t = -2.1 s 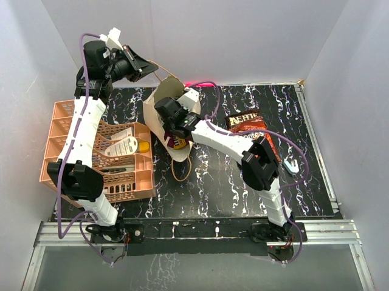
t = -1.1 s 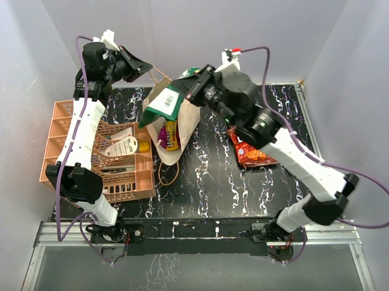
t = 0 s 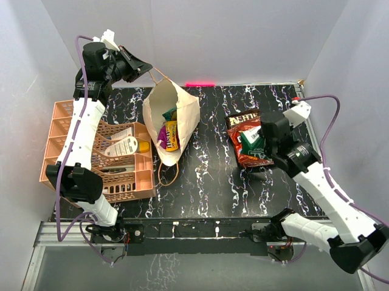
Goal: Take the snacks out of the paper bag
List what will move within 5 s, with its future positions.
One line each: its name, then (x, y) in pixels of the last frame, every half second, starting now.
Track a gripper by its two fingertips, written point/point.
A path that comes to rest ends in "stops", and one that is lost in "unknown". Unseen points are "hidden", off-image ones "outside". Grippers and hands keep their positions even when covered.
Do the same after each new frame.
dark green chip bag: (255, 142) (258, 142) (257, 146) (256, 146) (255, 142) (251, 140) (250, 136) stops
robot's left gripper: (150, 66)/(151, 65) (150, 66)/(151, 65) (151, 67)/(151, 66) (151, 67)/(151, 66) (151, 67)/(151, 66) (151, 67)/(152, 67) (151, 68)/(152, 68) (152, 68)/(152, 68) (152, 69)/(152, 69) (152, 69)/(152, 69) (156, 72)/(156, 72)
robot's right gripper: (267, 123)/(268, 124) (266, 127)/(268, 128) (263, 129)/(264, 130) (263, 131)/(265, 132) (251, 119)/(256, 123) (235, 119)/(248, 130) (236, 106)/(251, 117) (225, 122)/(239, 130) (163, 148)/(171, 145) (168, 140)/(172, 139) (193, 136)/(197, 135)

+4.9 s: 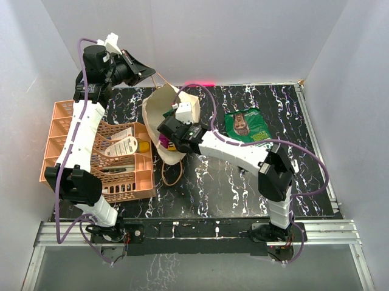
yellow M&M's packet: (172, 137) (177, 136) (177, 136) (177, 136) (178, 134) (192, 133) (238, 129) (243, 119) stops
purple snack bag: (168, 136) (174, 134) stops
robot's right gripper: (186, 138)/(190, 137) (180, 136)/(186, 135) (175, 133)/(180, 133) (173, 130)/(183, 129) (175, 127)/(179, 127) (185, 125)/(187, 125) (240, 125)/(242, 126) (250, 116)/(251, 117) (252, 119)/(252, 120) (251, 117)/(251, 125) (246, 141)/(253, 153)

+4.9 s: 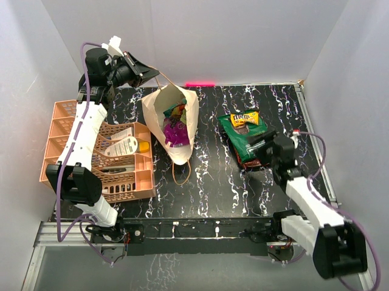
small lime green packet: (176, 114) (177, 115) hidden hidden hidden hidden hidden hidden hidden (223, 144) (248, 136)
robot's right gripper: (247, 138)/(254, 150) (211, 152)/(223, 152) (174, 146)/(180, 141) (175, 123)/(179, 121) (175, 121)/(182, 117) (180, 121)/(187, 117) (183, 116)/(188, 113) (180, 118)/(182, 117) (176, 135)/(177, 134) (215, 139)/(217, 139) (254, 121)/(255, 122)

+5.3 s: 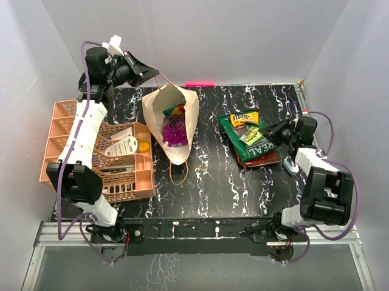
small lime green packet: (251, 136) (257, 144) (257, 144) (257, 144) (258, 143) (260, 143) (260, 143) (260, 143) (260, 143) (260, 144) hidden
purple snack bag: (174, 132) (174, 132) (174, 133) (174, 133) (174, 133) (174, 133) (175, 132) (176, 131) (174, 132) (170, 137) (192, 139)
teal candy packet: (174, 110) (174, 110) (175, 110) (175, 110) (175, 110) (175, 110) (178, 108) (182, 105) (182, 105) (183, 110) (179, 111)
robot's right gripper: (260, 129)/(260, 130) (265, 143)/(271, 150) (251, 145)/(263, 149) (179, 152)/(187, 149) (174, 141)/(178, 139) (179, 137)/(185, 135) (182, 133)/(194, 130) (179, 129)/(193, 125) (177, 128)/(178, 128) (174, 127)/(175, 126) (206, 135)/(208, 134)

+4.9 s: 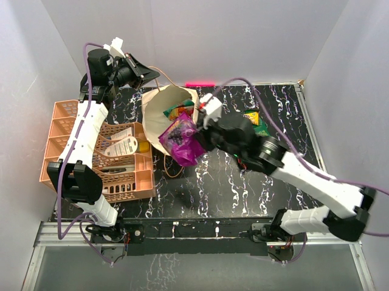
purple snack bag: (182, 140) (232, 137) (256, 121) (248, 114) (246, 115) (245, 120) (244, 124) stops
robot's left gripper: (159, 74)/(159, 73) (158, 76)/(159, 75) (158, 74)/(159, 74) (159, 74)/(159, 74) (159, 73)/(159, 73) (159, 75)/(159, 75) (160, 76)/(160, 76) (165, 84)/(165, 83) (173, 88)/(173, 88) stops
robot's right gripper: (192, 134)/(194, 133) (242, 126)/(243, 125) (256, 113)/(257, 113) (255, 106)/(257, 105) (255, 121)/(257, 120) (257, 122)/(273, 120) (225, 149)/(240, 149) (169, 164)/(180, 141) (175, 144)/(177, 129) (175, 135)/(178, 120) (168, 129)/(171, 115)

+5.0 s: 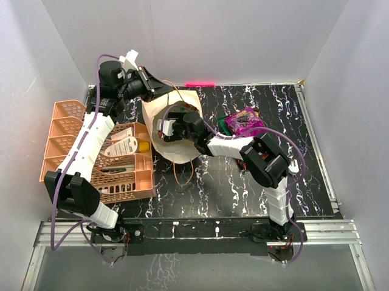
paper bag: (172, 126) (172, 124) (173, 124) (175, 126) (179, 130) stops
teal candy packet: (182, 114) hidden hidden hidden hidden (176, 139) (230, 126) (243, 109) (254, 105) (270, 125) (279, 128)
robot's right gripper: (168, 129)/(171, 115) (165, 121)/(168, 107) (169, 114)/(169, 109) (174, 121)/(174, 119) (172, 122)/(172, 121) (178, 123)/(179, 121) (237, 120)/(239, 120) (237, 93)/(239, 93) (259, 99)/(260, 100) (265, 120)/(266, 121) (284, 121)/(285, 122)

